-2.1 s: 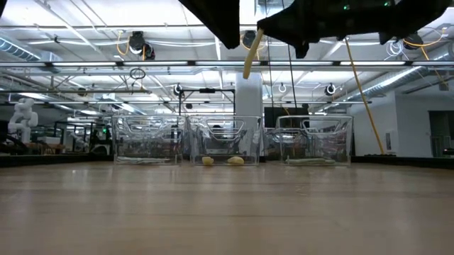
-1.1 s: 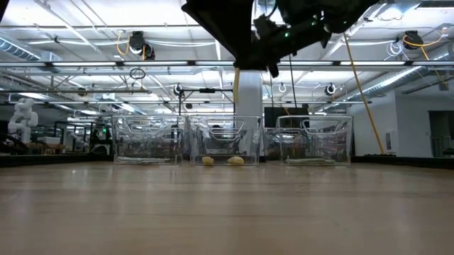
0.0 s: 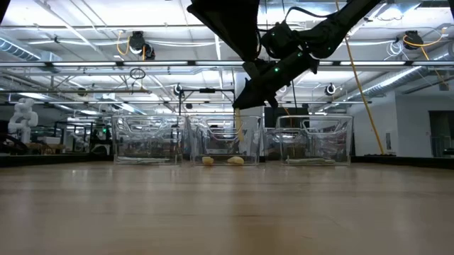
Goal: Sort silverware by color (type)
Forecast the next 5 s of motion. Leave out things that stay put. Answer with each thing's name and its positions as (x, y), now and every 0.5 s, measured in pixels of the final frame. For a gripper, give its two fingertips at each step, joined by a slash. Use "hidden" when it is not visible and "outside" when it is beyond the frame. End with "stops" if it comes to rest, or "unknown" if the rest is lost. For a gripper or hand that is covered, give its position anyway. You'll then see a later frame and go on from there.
yellow plastic knife: (238, 124) (242, 133) (245, 141) (238, 158) (244, 160) stops
yellow plastic utensil: (236, 161) (236, 161) (236, 161) (215, 161) stops
robot's left gripper: (250, 58)/(251, 58) (266, 54)/(267, 55) (266, 55)/(266, 55) (258, 57)/(258, 58) outside outside (294, 50)/(294, 50) (227, 20)/(227, 20) (169, 50)/(169, 50) (165, 52)/(164, 52) (142, 51)/(142, 51)
robot's right gripper: (234, 104)/(236, 106) (237, 108)/(239, 109) (239, 110)/(242, 111) (237, 102)/(242, 105) (267, 46)/(268, 50) (328, 10)/(321, 17) (339, 41)/(336, 42) (339, 38)/(339, 38) (337, 58)/(337, 58) (339, 77)/(339, 77) (342, 75)/(342, 75)

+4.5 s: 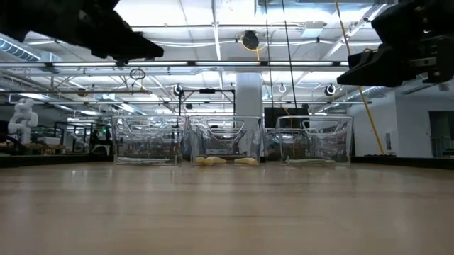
robot's left gripper: (165, 52)/(164, 52) (142, 51)/(142, 51) (113, 43)/(112, 42) (98, 49)/(98, 49) (89, 47)/(88, 47) (90, 50)/(89, 49) (98, 55)/(97, 54) (99, 57)/(99, 57) (99, 57)/(99, 57) (99, 57)/(99, 57) (94, 55)/(94, 55)
robot's right gripper: (339, 77)/(339, 77) (342, 75)/(342, 75) (343, 74)/(343, 74) (347, 74)/(347, 74) (352, 75)/(352, 75) (351, 85)/(351, 85) (351, 86)/(350, 86) (351, 87)/(351, 87) (351, 81)/(351, 81) (358, 78)/(357, 78) (358, 78)/(357, 78)

